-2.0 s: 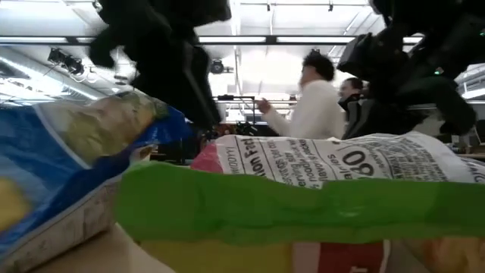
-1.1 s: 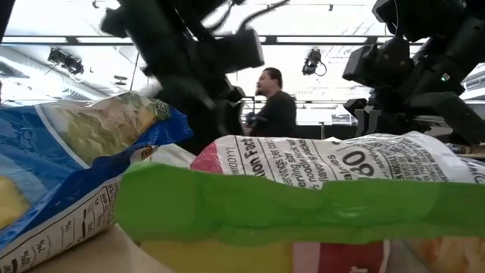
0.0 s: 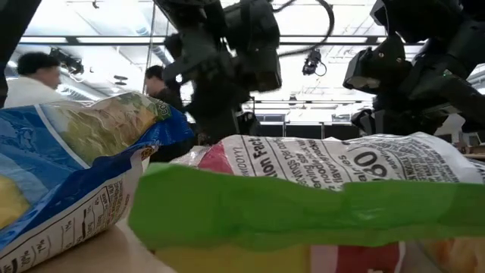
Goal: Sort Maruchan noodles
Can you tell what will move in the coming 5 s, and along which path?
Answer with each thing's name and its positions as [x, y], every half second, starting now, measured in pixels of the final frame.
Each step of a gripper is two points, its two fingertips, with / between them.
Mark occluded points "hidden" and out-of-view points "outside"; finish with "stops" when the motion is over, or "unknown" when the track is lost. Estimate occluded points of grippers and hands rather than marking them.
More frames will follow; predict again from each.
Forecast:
pink and white ramen packet with green seam: [325, 204] [355, 203] stops
pink ramen packet: [211, 170] [199, 173] [180, 138] [168, 118] hidden hidden hidden hidden hidden hidden hidden
robot's left gripper: [250, 172]/[238, 163] [247, 182]/[239, 179] [208, 139]/[208, 139] [148, 79]/[148, 79] [104, 77]/[104, 77] [119, 108]/[119, 108] [113, 120]/[113, 120] [100, 124]/[100, 124] [98, 130]/[96, 132] [76, 131]/[72, 135] [84, 108]/[81, 117]
robot's right gripper: [355, 178]/[354, 178] [355, 179]/[354, 179] [355, 181]/[354, 180] [355, 180]/[354, 180] [368, 182]/[366, 182] [366, 181]/[366, 181] [364, 181]/[364, 181] [359, 181]/[359, 181] [357, 181]/[357, 180] [341, 162]/[340, 162] [317, 153]/[317, 152]

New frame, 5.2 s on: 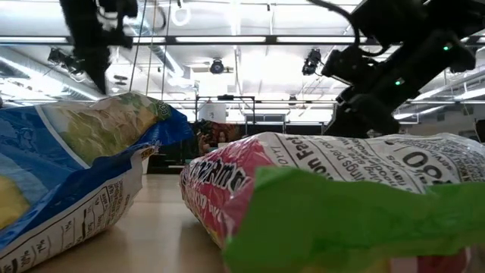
robot's left gripper: [106, 92]/[107, 96] [184, 54]/[184, 42] [181, 99]/[176, 90] [217, 146]/[216, 145] [253, 186]/[259, 190] [293, 150]/[304, 154] [280, 162]/[287, 172] [268, 161]/[276, 173] [236, 123]/[243, 129] [194, 92]/[201, 99] [187, 91]/[195, 96]
robot's right gripper: [311, 151]/[311, 151] [319, 163]/[319, 163] [314, 163]/[314, 162] [310, 147]/[310, 147] [340, 178]/[340, 178] [330, 128]/[330, 128] [332, 120]/[331, 120] [436, 113]/[402, 109] [407, 184]/[356, 158] [362, 169]/[359, 167] [361, 78]/[361, 78]

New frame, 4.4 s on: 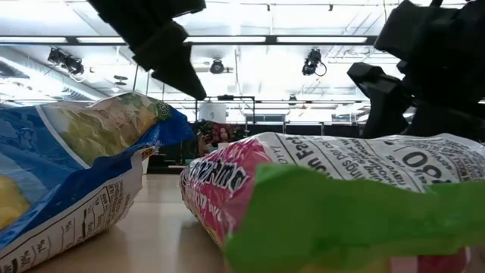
yellow lime chili shrimp ramen packet: hidden hidden [371, 97] [392, 106] [410, 116] [398, 130] [398, 138] [393, 138] [393, 146] [396, 154] hidden
robot's left gripper: [198, 92]/[206, 99] [187, 92]/[195, 97] [185, 90]/[193, 94] [185, 91]/[197, 90] [185, 92]/[196, 91] [187, 92]/[199, 89] [185, 94]/[196, 91] [184, 95]/[194, 92] [182, 95]/[191, 92] [180, 93]/[187, 90] [179, 94]/[183, 94]
robot's right gripper: [366, 177]/[353, 166] [360, 88]/[360, 88] [372, 79]/[371, 79] [398, 86]/[398, 86] [409, 99]/[409, 99] [392, 109]/[392, 109] [402, 121]/[402, 121] [392, 118]/[392, 118] [394, 133]/[394, 133] [408, 142]/[408, 141] [403, 132]/[400, 129]

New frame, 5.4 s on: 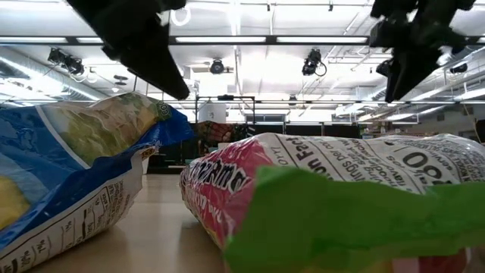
robot's left gripper: [183, 97]/[190, 97] [196, 107]/[208, 107] [205, 104]/[217, 104] [204, 106]/[215, 105] [202, 104]/[212, 102] [203, 102]/[213, 102] [204, 102]/[214, 102] [204, 102]/[214, 102] [203, 102]/[213, 103] [203, 102]/[213, 103] [201, 101]/[209, 100]
robot's right gripper: [397, 98]/[389, 101] outside outside outside [459, 102]/[434, 97] outside [471, 163]/[448, 156] [413, 172]/[399, 165] outside outside outside

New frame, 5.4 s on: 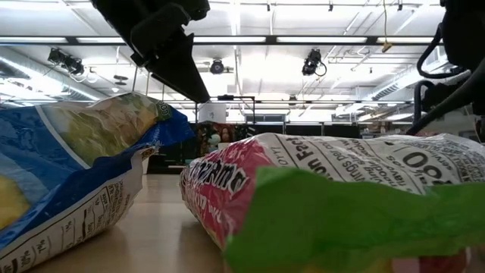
yellow lime chili shrimp ramen packet: hidden [449, 140] [387, 98] [371, 90] [375, 122] [373, 127] [383, 140] [390, 147] [390, 130] [393, 152] [397, 141]
robot's left gripper: [201, 100]/[209, 100] [201, 100]/[209, 100] [201, 102]/[208, 101] [200, 99]/[204, 99] [195, 49]/[199, 39] [195, 60]/[199, 53] [183, 50]/[186, 41] [158, 91]/[160, 83] [162, 87]/[162, 79] stops
robot's right gripper: outside [464, 122]/[464, 122] [392, 85]/[391, 85] [375, 81]/[375, 81] [377, 113]/[377, 113] [375, 116]/[375, 116] [379, 123]/[379, 123] [390, 138]/[390, 138] [394, 112]/[394, 112] [397, 139]/[396, 139] [403, 124]/[403, 124]

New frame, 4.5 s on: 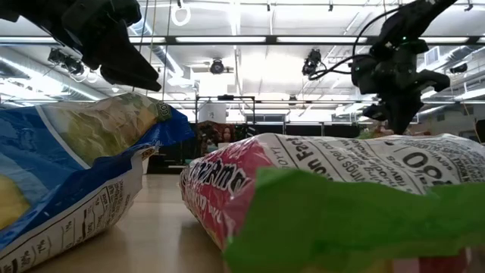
yellow lime chili shrimp ramen packet: [393, 152] [397, 141] [382, 101] [350, 51] [340, 47] [340, 53] [316, 65] [286, 71] [274, 82] stops
robot's left gripper: [161, 87]/[160, 78] [161, 87]/[161, 77] [179, 58]/[180, 46] [212, 83]/[218, 77] [289, 69]/[298, 76] [301, 64]/[313, 52] [301, 73]/[312, 65] [278, 88]/[285, 88] [263, 97]/[271, 98] [265, 98]/[271, 99] [260, 101]/[269, 104]
robot's right gripper: [397, 139]/[396, 139] [403, 124]/[403, 124] [384, 83]/[384, 84] [362, 32]/[361, 32] [345, 25]/[344, 26] [341, 34]/[340, 35] [319, 44]/[318, 45] [300, 34]/[293, 39] [297, 54]/[281, 59] [273, 93]/[263, 90] [271, 82]/[267, 81]

